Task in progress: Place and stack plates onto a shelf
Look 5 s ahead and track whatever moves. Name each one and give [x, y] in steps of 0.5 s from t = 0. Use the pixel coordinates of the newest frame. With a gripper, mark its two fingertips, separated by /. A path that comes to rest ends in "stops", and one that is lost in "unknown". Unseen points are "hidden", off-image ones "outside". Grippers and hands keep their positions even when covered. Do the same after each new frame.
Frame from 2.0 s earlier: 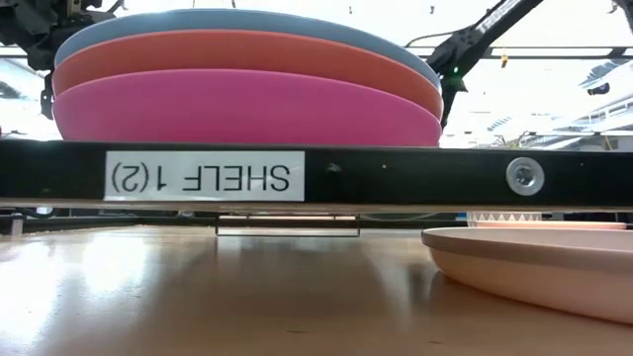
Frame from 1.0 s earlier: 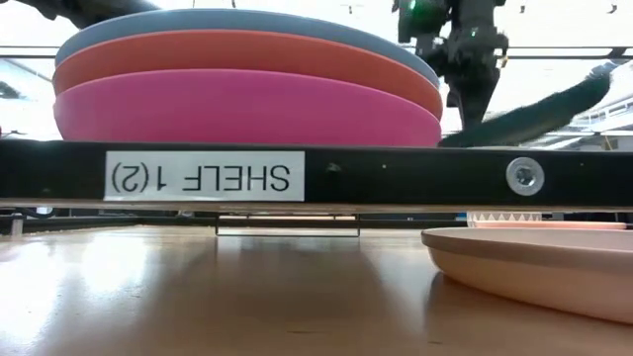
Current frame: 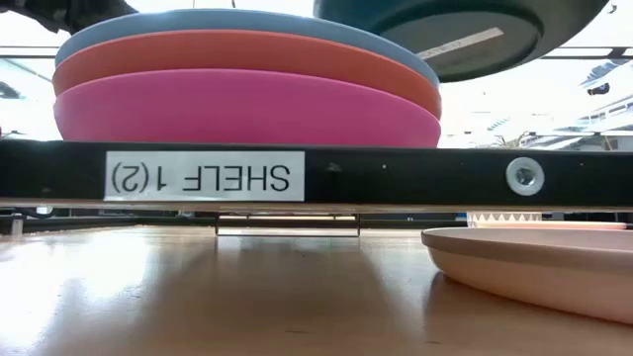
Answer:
dark green plate: [463, 20] [425, 17] [338, 28] [280, 40] [257, 47] [247, 49] stops
robot's left gripper: [176, 45]/[167, 31] [179, 69]/[170, 56] [179, 80]/[171, 67] [179, 83]/[172, 68] [180, 79]/[173, 65] stops
robot's right gripper: [423, 74]/[423, 75] [408, 70]/[407, 71] [335, 72]/[335, 73] [269, 98]/[269, 103] [341, 58]/[340, 65] [430, 97]/[429, 103] [487, 152]/[486, 154] [473, 155]/[475, 154] [479, 170]/[479, 170] [502, 184]/[503, 183] [505, 203]/[507, 201]

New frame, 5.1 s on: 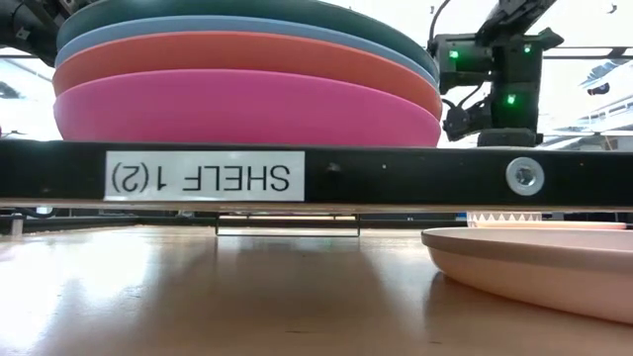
beige plate: [554, 269] [554, 269] [554, 269] [557, 271] [557, 271] [561, 255] [559, 257] [553, 275] [554, 275] stops
robot's right gripper: [506, 204]/[507, 201] [520, 196]/[517, 199] [541, 220]/[533, 221] [550, 240]/[540, 240] [557, 207]/[549, 210] [566, 218]/[555, 221] [576, 224]/[564, 227] [589, 223]/[576, 227] outside/[612, 224] [613, 235]/[581, 239] [593, 248]/[576, 248]

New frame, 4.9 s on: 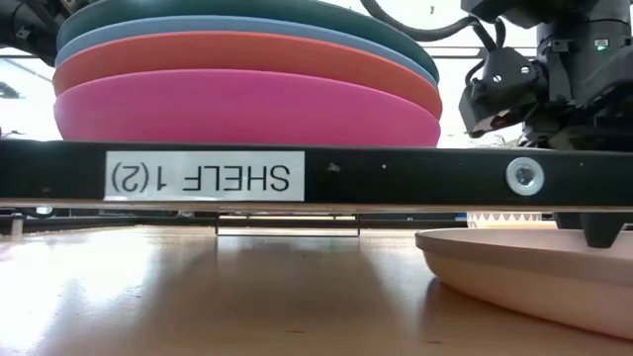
beige plate: [555, 275] [572, 269] [564, 247] [521, 185] [478, 122] [435, 59] hidden hidden hidden hidden hidden
robot's left gripper: [181, 77]/[174, 62] [181, 77]/[174, 62] [181, 77]/[174, 62] [181, 77]/[174, 61] [181, 77]/[174, 62] [183, 72]/[177, 57] [187, 66]/[181, 51] [222, 80]/[214, 73] [251, 92]/[243, 112] [268, 69]/[262, 91] [271, 66]/[265, 89]
robot's right gripper: [598, 245]/[575, 245] [586, 256]/[584, 256] [556, 216]/[554, 216] [525, 148]/[524, 149] [482, 100]/[481, 102] [432, 103]/[433, 104] [389, 123]/[390, 124] stops

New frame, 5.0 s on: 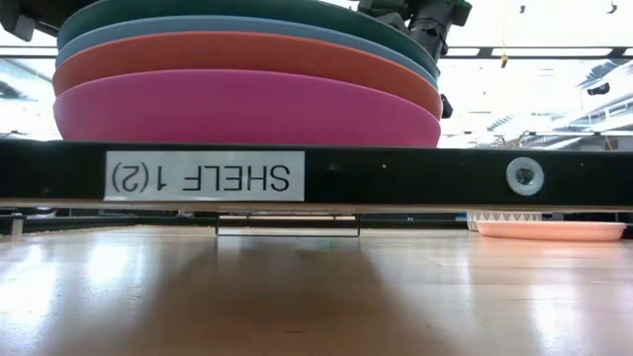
robot's left gripper: [271, 66]/[265, 89] [282, 71]/[275, 95] [282, 76]/[277, 91] [273, 94]/[270, 102] [260, 121]/[256, 128] [254, 134]/[249, 144] [254, 102]/[243, 124] [240, 115]/[226, 134] [238, 135]/[229, 146] [254, 114]/[247, 131] [245, 86]/[234, 96]
robot's right gripper: [389, 123]/[390, 125] [377, 112]/[378, 114] [368, 107]/[371, 112] [365, 92]/[369, 102] [392, 61]/[397, 73] [411, 42]/[414, 52] [412, 43]/[415, 54] [415, 41]/[418, 51] [443, 96]/[445, 105] [444, 94]/[444, 104] [408, 118]/[408, 124]

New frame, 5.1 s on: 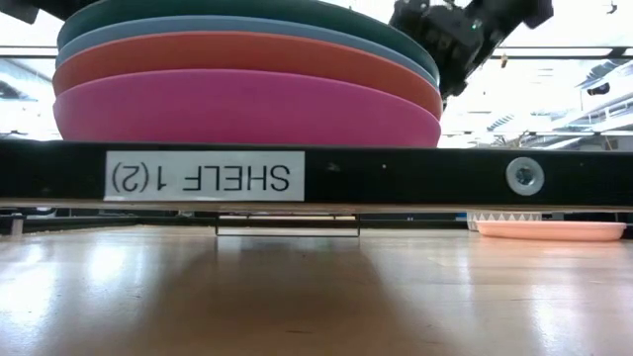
light peach plate: [550, 230] [550, 230] [550, 230] [550, 230] [550, 230] [550, 230] [551, 230] [531, 198] [451, 116] hidden hidden
robot's left gripper: [243, 77]/[233, 85] [227, 30]/[215, 29] [215, 78]/[203, 77] [223, 159]/[220, 165] [225, 134]/[220, 135] [224, 132]/[218, 133] [224, 132]/[219, 133] [233, 113]/[227, 108] [241, 90]/[235, 75] [253, 49]/[248, 28] [245, 35]/[239, 11]
robot's right gripper: [386, 124]/[386, 128] [350, 173]/[350, 174] [384, 117]/[384, 120] [376, 133]/[375, 135] [455, 174]/[453, 173] [514, 209]/[517, 202] [541, 235]/[543, 231] [544, 210]/[544, 210] [491, 82]/[490, 83] [384, 95]/[382, 96] [369, 134]/[368, 134]

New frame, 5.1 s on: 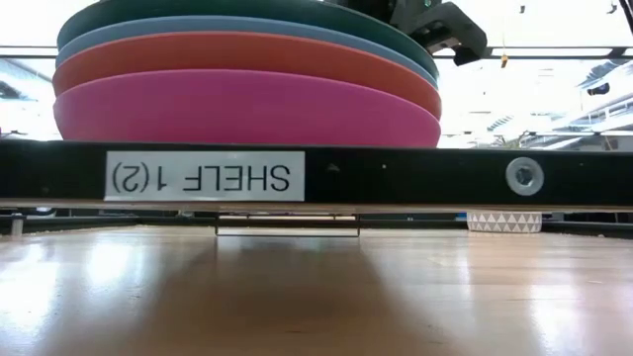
terracotta plate: hidden hidden hidden hidden hidden hidden [611, 200] [580, 157] [519, 96] [435, 50] [401, 34]
robot's left gripper: [238, 31]/[231, 7] [219, 66]/[213, 49] [220, 71]/[215, 56] [213, 113]/[210, 104] [200, 120]/[195, 108] [193, 127]/[188, 116] [201, 119]/[191, 112] [217, 107]/[205, 109] [240, 59]/[230, 77] [242, 36]/[228, 57] [281, 9]/[272, 39]
robot's right gripper: [368, 135]/[366, 135] [337, 142]/[336, 142] [344, 136]/[337, 135] [425, 161]/[417, 160] outside/[606, 176] outside outside/[631, 233] [527, 168]/[526, 168] [465, 129]/[465, 130] [427, 96]/[427, 97] [409, 83]/[409, 84]

